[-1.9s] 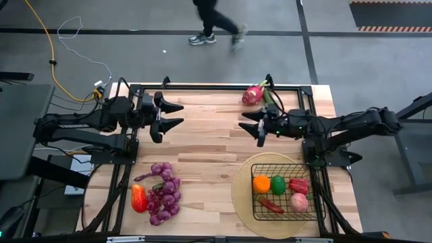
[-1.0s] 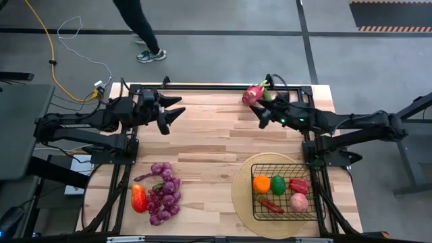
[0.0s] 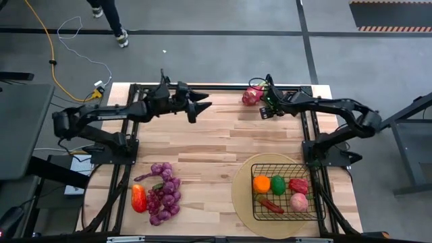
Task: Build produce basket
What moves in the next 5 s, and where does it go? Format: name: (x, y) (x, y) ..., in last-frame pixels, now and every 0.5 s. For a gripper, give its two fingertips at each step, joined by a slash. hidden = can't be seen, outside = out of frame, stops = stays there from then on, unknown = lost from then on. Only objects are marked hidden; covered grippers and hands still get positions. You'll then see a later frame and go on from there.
green cucumber: (268, 99) hidden hidden hidden (258, 106) (252, 127) (262, 158) (272, 188) (275, 203) stops
robot's left gripper: (209, 96)/(212, 104) (215, 102)/(219, 111) (217, 104)/(219, 115) (206, 102)/(207, 114) (197, 110)/(195, 124) (206, 120)/(203, 133) (204, 108)/(206, 122) (203, 106)/(206, 120) (201, 102)/(204, 116) (194, 101)/(192, 113) (195, 97)/(196, 105)
robot's right gripper: (269, 112)/(278, 110) (270, 109)/(279, 106) (279, 110)/(282, 109) (281, 110)/(284, 109) (258, 119)/(260, 117) (251, 138)/(251, 135) (278, 187)/(277, 184) (297, 200)/(297, 196) (291, 212)/(292, 203) (265, 183)/(269, 177) (251, 130)/(255, 120)

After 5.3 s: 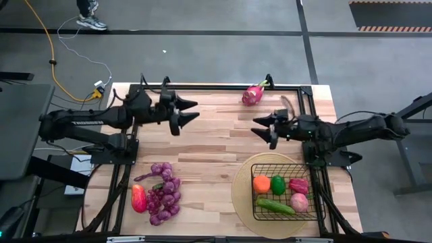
red-orange mango: (138, 198) (138, 198) (138, 198) (138, 198) (138, 198) (138, 199) (137, 200) (138, 200) hidden (173, 115) (196, 114)
robot's left gripper: (198, 104)/(200, 114) (207, 114)/(208, 126) (206, 115)/(207, 128) (193, 125)/(197, 140) (145, 182)/(160, 189) (131, 195)/(148, 201) (132, 195)/(149, 200) (139, 190)/(152, 194) (143, 180)/(152, 183) (167, 125)/(174, 130) (201, 101)/(203, 109)

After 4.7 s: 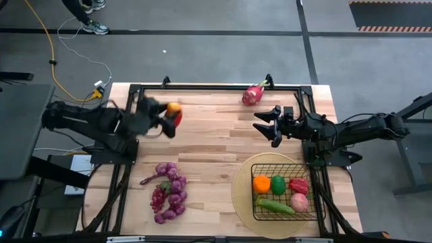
red-orange mango: (173, 115) (211, 113) (214, 115) (217, 117) (219, 118) (237, 112) (253, 109) (257, 115) (272, 164) (284, 183) (283, 191)
robot's left gripper: (173, 104)/(179, 110) (213, 104)/(214, 112) (224, 109)/(224, 116) (223, 107)/(224, 115) (224, 108)/(224, 116) (214, 113)/(213, 126) (200, 103)/(201, 116) (197, 102)/(196, 115) stops
robot's right gripper: (253, 124)/(254, 114) (242, 133)/(242, 122) (228, 134)/(230, 122) (219, 129)/(222, 117) (217, 131)/(219, 119) (231, 124)/(234, 114) (255, 119)/(257, 109) (255, 127)/(255, 117) (276, 173)/(275, 167) (292, 193)/(292, 183) (290, 200)/(290, 189)

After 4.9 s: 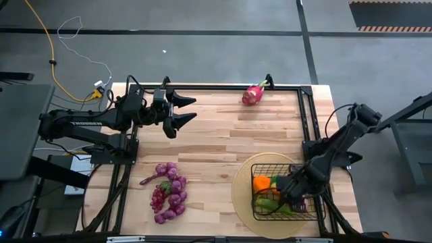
red-orange mango: (283, 190) (282, 192) (279, 199) stops
robot's left gripper: (196, 100)/(197, 114) (196, 100)/(197, 114) (196, 100)/(197, 114) (196, 99)/(197, 112) (196, 99)/(197, 112) (194, 99)/(194, 112) (196, 106)/(197, 117) (196, 109)/(197, 120) (195, 106)/(197, 117) (196, 109)/(197, 117) (196, 110)/(197, 118)
robot's right gripper: (291, 200)/(291, 189) (288, 202)/(288, 191) (291, 205)/(289, 191) (286, 198)/(286, 184) (290, 194)/(289, 176) (270, 152)/(274, 138) (260, 134)/(262, 121) (258, 126)/(262, 113) (258, 123)/(260, 115) (260, 98)/(273, 101) (251, 89)/(262, 97)

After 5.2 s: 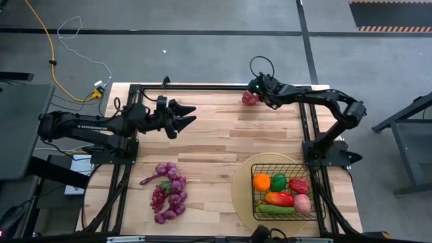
pink dragon fruit: (253, 95) (251, 95) (250, 96) (246, 102) (243, 104) (242, 108) (242, 109) (258, 151) (291, 191) (292, 186) (293, 184)
robot's left gripper: (196, 108)/(196, 117) (195, 102)/(195, 111) (194, 101)/(195, 111) (196, 108)/(196, 120) (196, 108)/(196, 120) (195, 104)/(197, 118) (196, 107)/(197, 123) stops
robot's right gripper: (252, 90)/(263, 98) (248, 93)/(258, 102) (250, 94)/(259, 96) (245, 109)/(250, 103) (246, 109)/(250, 102) (245, 116)/(247, 106) (245, 116)/(247, 106) (262, 153)/(262, 145) (296, 195)/(296, 185) (296, 186)/(296, 174) (298, 187)/(297, 176)

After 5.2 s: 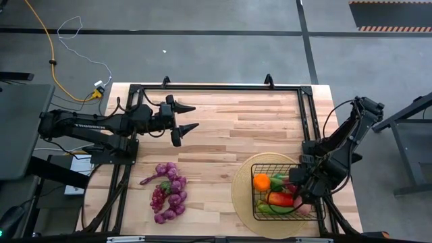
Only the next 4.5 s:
robot's right gripper: (299, 189)/(299, 177) (301, 192)/(299, 173) (290, 173)/(293, 155) (275, 143)/(280, 131) (263, 139)/(263, 125) (251, 134)/(251, 118) (251, 132)/(252, 115) stops

